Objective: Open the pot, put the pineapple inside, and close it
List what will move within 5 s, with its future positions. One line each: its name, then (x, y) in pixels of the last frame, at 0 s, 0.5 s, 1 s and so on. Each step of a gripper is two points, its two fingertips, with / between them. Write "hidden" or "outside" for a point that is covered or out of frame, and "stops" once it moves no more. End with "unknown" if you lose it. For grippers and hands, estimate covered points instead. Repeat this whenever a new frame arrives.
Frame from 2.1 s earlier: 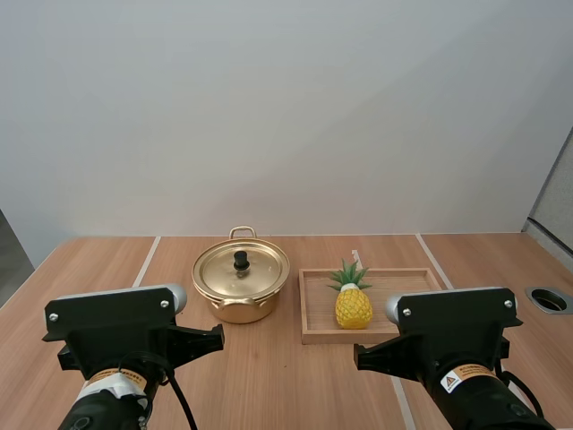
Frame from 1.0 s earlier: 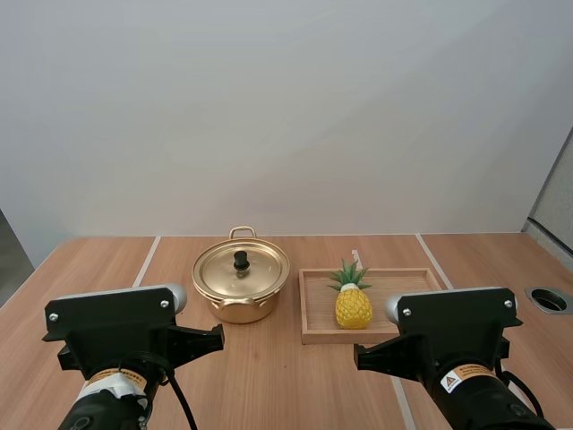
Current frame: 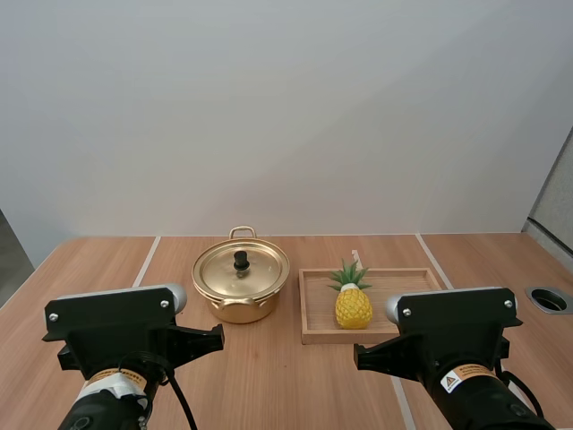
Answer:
robot's left gripper: (159, 310)/(173, 308) (159, 310)/(173, 308) (124, 215)/(141, 213) (79, 108)/(104, 110) outside outside outside outside (190, 87)/(190, 87) (204, 128)/(204, 128) (209, 154)/(209, 154)
robot's right gripper: (404, 321)/(404, 321) (404, 321)/(404, 321) (455, 222)/(455, 222) (519, 111)/(519, 111) (488, 53)/(488, 53) (485, 9)/(485, 9) outside (439, 22)/(439, 22) (405, 110)/(405, 110) (390, 135)/(390, 135) (389, 141)/(389, 141)

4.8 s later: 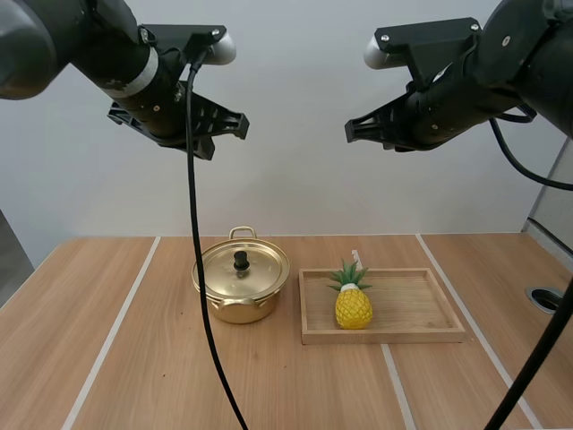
gold pot lid with black knob: (241, 268) (241, 268) (241, 268) (241, 268) (241, 268) (241, 268) (237, 246) (230, 205) (196, 87) (161, 16) (148, 0)
robot's left gripper: (209, 153)/(209, 153) (190, 151)/(235, 158) (212, 205)/(251, 212) (219, 235)/(254, 241) (224, 256)/(257, 260) (229, 260)/(261, 264) (238, 262)/(251, 263) (226, 201)/(239, 204) (183, 68)/(204, 71) outside outside
robot's right gripper: (389, 141)/(389, 141) (389, 145)/(389, 145) (388, 151)/(388, 151) (386, 152)/(386, 152) (386, 153)/(386, 153) (386, 155)/(386, 155) (385, 157)/(385, 157) (385, 157)/(385, 157) (379, 163)/(379, 163) (376, 184)/(376, 184) (376, 194)/(376, 194)

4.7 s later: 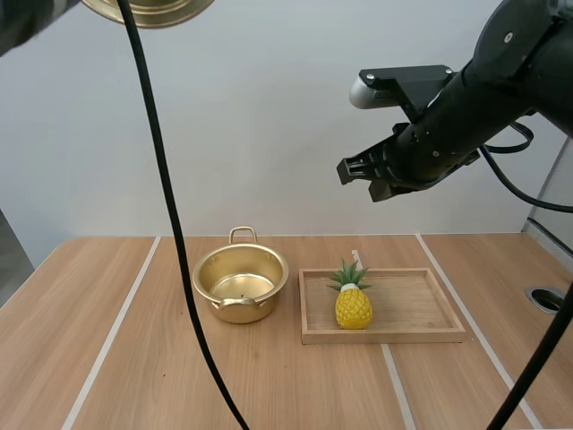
yellow toy pineapple: (352, 299) (352, 299) (352, 299) (352, 299) (352, 299) (352, 299) (352, 299) (354, 299) (356, 298) (361, 216) (360, 169)
robot's right gripper: (375, 193)/(375, 193) (376, 195)/(381, 194) (355, 210)/(402, 201) (340, 252)/(383, 246) (337, 275)/(376, 270) (337, 291)/(375, 286) (335, 304)/(371, 299) (334, 312)/(369, 307) (335, 314)/(367, 309) (338, 233)/(372, 229) (337, 180)/(376, 175)

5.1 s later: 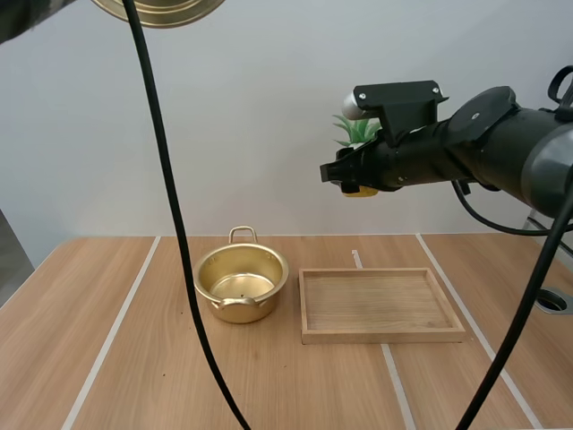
yellow toy pineapple: (360, 162) (320, 185) (280, 208) (248, 230) (250, 250) (249, 261) (247, 265) (246, 269) (244, 272) stops
robot's right gripper: (333, 177)/(372, 172) (294, 187)/(330, 178) (254, 222)/(286, 207) (230, 247)/(260, 228) (237, 271)/(264, 252) (239, 283)/(265, 264) (234, 294)/(260, 274) (234, 296)/(260, 276) (233, 295)/(261, 275) (229, 291)/(259, 271) (218, 251)/(251, 231)

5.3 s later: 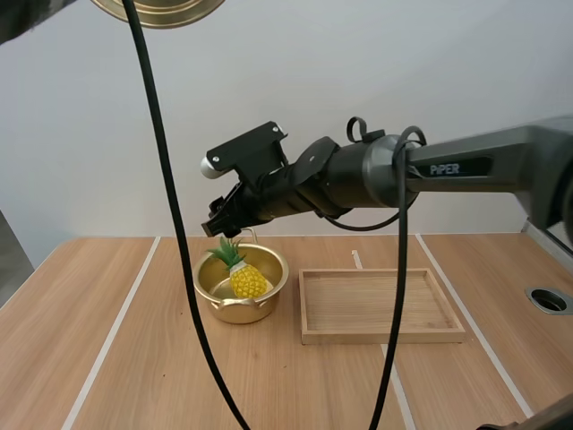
gold pot lid with black knob: (158, 0) (158, 0) (158, 0) (166, 0) (186, 0) (216, 88) (229, 169) (228, 202) (235, 228) (238, 245) (241, 260)
robot's left gripper: outside outside outside outside outside (209, 83)/(229, 87) (223, 165)/(240, 170) (221, 190)/(238, 195) (229, 216)/(243, 221) (233, 234)/(246, 238) (237, 251)/(250, 254)
robot's right gripper: (215, 223)/(250, 203) (276, 162)/(316, 148) (337, 124)/(384, 113) (407, 68)/(407, 68) (413, 88)/(413, 88) (411, 110)/(411, 110) (407, 120)/(407, 120) (402, 119)/(402, 119) (400, 123)/(400, 123) (399, 126)/(399, 126) (397, 130)/(397, 130)

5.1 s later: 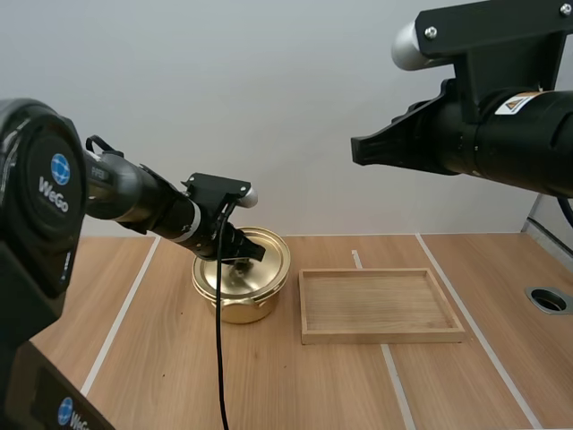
robot's left gripper: (238, 254)/(250, 258) (239, 263)/(251, 267) (240, 264)/(252, 268) (231, 239)/(264, 248) (228, 203)/(263, 211) (191, 104)/(235, 118) (151, 62)/(151, 62) (138, 145)/(138, 145) (158, 192)/(158, 192) (170, 247)/(170, 247) (159, 305)/(159, 305)
robot's right gripper: (397, 130)/(397, 130) (397, 131)/(397, 131) (396, 132)/(396, 132) (396, 132)/(396, 132) (402, 132)/(402, 132) (415, 103)/(415, 103) (430, 76)/(430, 76) (416, 170)/(416, 170) (404, 219)/(404, 219) stops

